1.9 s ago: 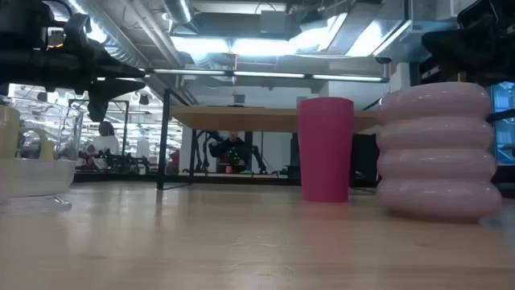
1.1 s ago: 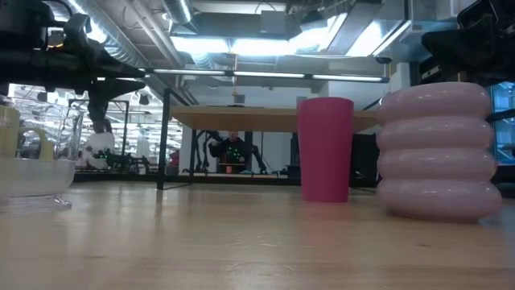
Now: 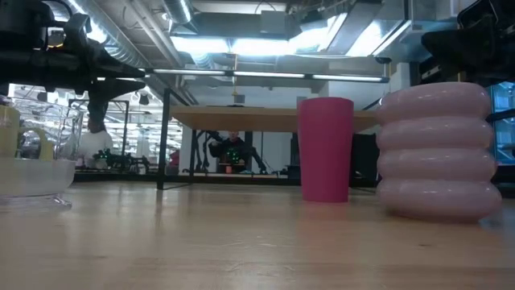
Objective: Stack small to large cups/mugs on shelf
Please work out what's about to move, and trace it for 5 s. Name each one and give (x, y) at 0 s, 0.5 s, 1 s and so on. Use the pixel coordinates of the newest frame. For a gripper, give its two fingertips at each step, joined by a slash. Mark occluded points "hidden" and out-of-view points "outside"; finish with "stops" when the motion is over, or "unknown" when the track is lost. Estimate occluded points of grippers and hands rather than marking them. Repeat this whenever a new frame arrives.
robot's left gripper: (145, 85)/(144, 76) (145, 85)/(144, 76) (145, 85)/(144, 76) (146, 84)/(146, 75) (143, 58)/(144, 51) (142, 51)/(142, 43) (142, 57)/(142, 48) (142, 55)/(142, 45) (141, 51)/(140, 41) (141, 45)/(140, 36) (135, 19)/(133, 8)
robot's right gripper: (424, 39)/(422, 40) (421, 10)/(419, 11) (423, 1)/(421, 3) (423, 1)/(421, 3) (423, 2)/(421, 4) (422, 2)/(421, 4) (422, 2)/(421, 4) (422, 2)/(421, 4) (422, 2)/(421, 4) (415, 9)/(414, 10) (403, 23)/(402, 25)

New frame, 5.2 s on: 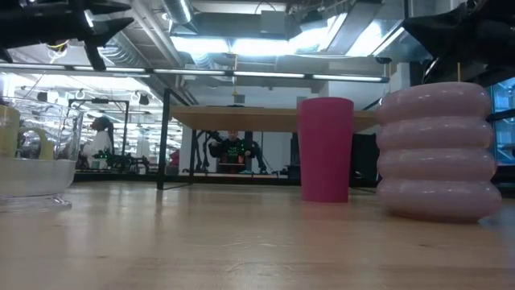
robot's left gripper: (136, 19)/(133, 9) (138, 28)/(137, 18) (139, 29)/(137, 19) (139, 29)/(137, 19) (139, 30)/(137, 20) (139, 30)/(137, 20) (139, 30)/(137, 20) (139, 29)/(137, 19) (139, 29)/(137, 19) (139, 32)/(138, 22) (139, 34)/(138, 24)
robot's right gripper: (403, 23)/(402, 24) (403, 23)/(402, 24) (405, 18)/(404, 19) outside outside outside outside outside outside (313, 2)/(313, 3) outside

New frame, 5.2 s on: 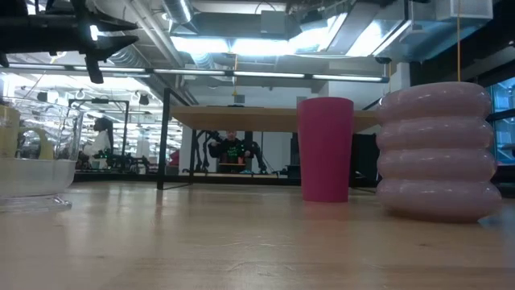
robot's left gripper: (140, 37)/(139, 28) (140, 38)/(139, 29) (141, 31)/(138, 20) (136, 6)/outside (147, 2)/outside outside (129, 20)/(129, 12) (53, 16)/(50, 6) (86, 32)/(86, 23) (118, 53)/(119, 44) (167, 60)/(172, 54)
robot's right gripper: (381, 8)/(382, 9) outside outside outside outside outside outside outside outside outside outside

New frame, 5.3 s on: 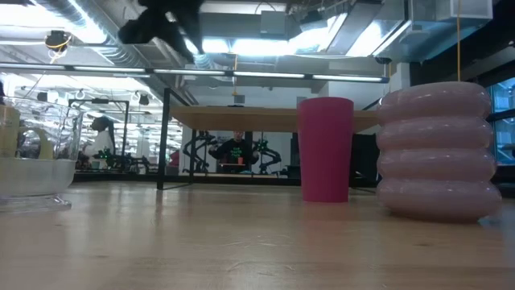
magenta plastic cup: (325, 149) (325, 149) (325, 149) (325, 149) (325, 149) (329, 149) (325, 147) (324, 129) (297, 76) (238, 43) (220, 77)
robot's left gripper: (197, 60)/(205, 54) (255, 51)/(265, 44) (289, 77)/(301, 70) (302, 94)/(314, 87) (296, 101)/(308, 95) (297, 112)/(309, 106) (295, 121)/(308, 116) (299, 120)/(300, 119) (253, 34)/(253, 34) (224, 29)/(224, 29) (209, 62)/(209, 62)

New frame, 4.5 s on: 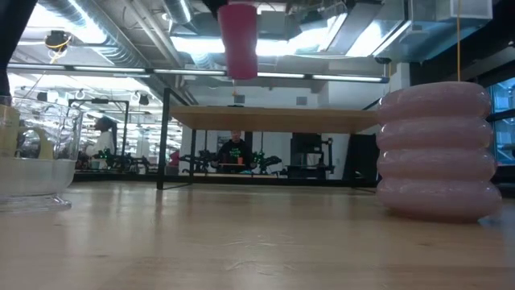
magenta plastic cup: (239, 41) (221, 74) (216, 75) (212, 74) (208, 74) (207, 78) (209, 79) stops
robot's left gripper: (225, 26)/(225, 26) (210, 61)/(210, 61) (192, 43)/(193, 43) (199, 57)/(199, 57) (197, 59)/(197, 59) (198, 65)/(198, 65) (197, 65)/(198, 65) (198, 65)/(203, 65) (190, 35)/(196, 33) outside outside
robot's right gripper: outside outside outside outside outside outside outside outside outside/(314, 1) outside outside

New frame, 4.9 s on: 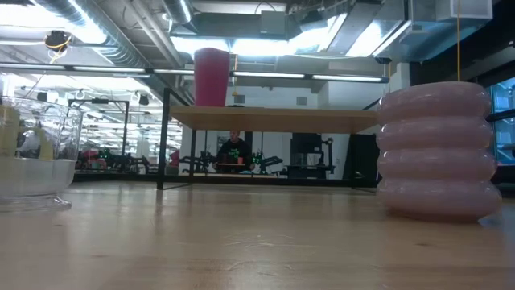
pale pink ribbed mug: (438, 152) (438, 152) (439, 152) (440, 152) (445, 151) (451, 140) (418, 113) (366, 68) (319, 27) (314, 45) (310, 63)
robot's left gripper: outside outside outside outside outside outside outside (199, 9)/outside (202, 10)/outside (209, 17)/(215, 6) (209, 17)/(216, 6)
robot's right gripper: outside outside (409, 80)/(409, 82) (419, 103)/(417, 113) (423, 123)/(419, 132) (415, 133)/(413, 135) (392, 120)/(389, 123) (348, 50)/(346, 52) (316, 18)/(316, 19) (318, 71)/(320, 72) (311, 68)/(312, 69)

